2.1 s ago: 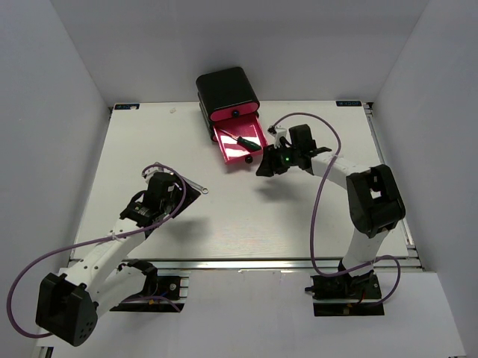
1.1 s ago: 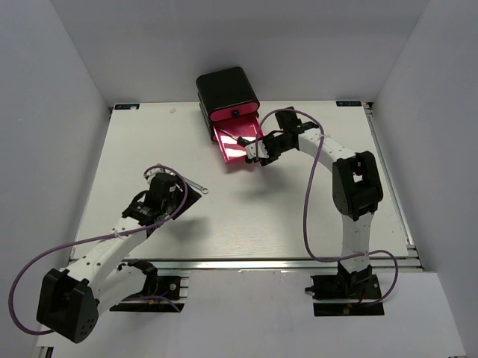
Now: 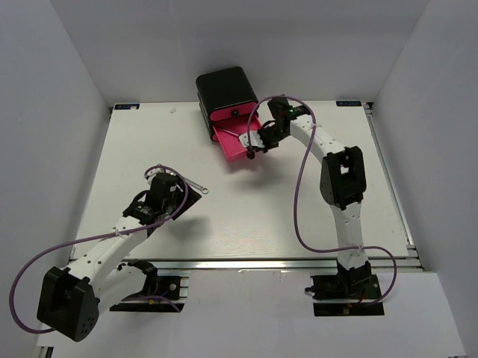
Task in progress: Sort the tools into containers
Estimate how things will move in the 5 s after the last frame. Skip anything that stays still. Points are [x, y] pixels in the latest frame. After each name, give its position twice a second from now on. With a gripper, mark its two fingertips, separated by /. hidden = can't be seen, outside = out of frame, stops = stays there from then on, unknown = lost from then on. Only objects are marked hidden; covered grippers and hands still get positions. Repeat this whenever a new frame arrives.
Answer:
pink drawer with black knob: [240, 137] [237, 131] [234, 124] [232, 119] [232, 118] [231, 117] [230, 113] stops
robot's right gripper: [255, 149]/[254, 148] [252, 143]/[251, 142] [246, 131]/[245, 126] [244, 120]/[244, 117] [251, 141]/[251, 141] [246, 127]/[246, 127] [242, 120]/[242, 120] [250, 131]/[251, 129] [240, 143]/[249, 138] [233, 134]/[243, 134] [234, 134]/[239, 135]

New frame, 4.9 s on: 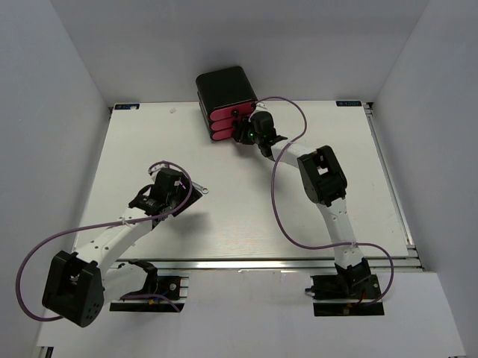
pink drawer with black knob: [229, 119] [236, 133] [241, 145] stops
silver wrench: [190, 183] [190, 183] [190, 183] [190, 182] [190, 182] [189, 183] [187, 183] [199, 182] [215, 181] [232, 155] [241, 150]
robot's left gripper: [187, 204]/[200, 194] [187, 203]/[200, 194] [191, 192]/[204, 181] [186, 192]/[198, 182] [189, 185]/[197, 177] [186, 187]/[192, 181] [186, 187]/[188, 186] [190, 188]/[192, 186] [216, 182]/[218, 180] [236, 154]/[237, 152] [243, 151]/[245, 149]
robot's right gripper: [234, 134]/[239, 135] [241, 150]/[247, 150] [248, 162]/[254, 162] [246, 167]/[262, 166] [260, 185]/[274, 174] [267, 179]/[283, 168] [269, 177]/[285, 165] [272, 177]/[288, 165] [274, 175]/[291, 162] [277, 173]/[296, 160] [281, 170]/[300, 158]

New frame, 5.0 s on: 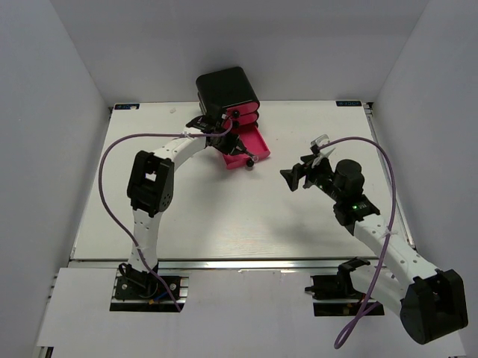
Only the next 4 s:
pink drawer with black knob: [242, 146] [242, 146] [243, 146] [243, 146] [241, 143] [234, 127] [231, 122] stops
robot's left gripper: [243, 151]/[245, 149] [244, 147]/[246, 140] [245, 140]/[245, 140] [200, 166]/[213, 157] [182, 187]/[196, 176] [182, 192]/[196, 181] [182, 195]/[196, 183] [182, 196]/[197, 184] [180, 192]/[197, 180]
robot's right gripper: [281, 170]/[300, 158] [283, 171]/[302, 159] [282, 177]/[284, 174] [263, 163]/[263, 163] [256, 156]/[256, 156] [249, 136]/[249, 136] [247, 130]/[247, 130] [244, 132]/[244, 132] [255, 138]/[271, 125]

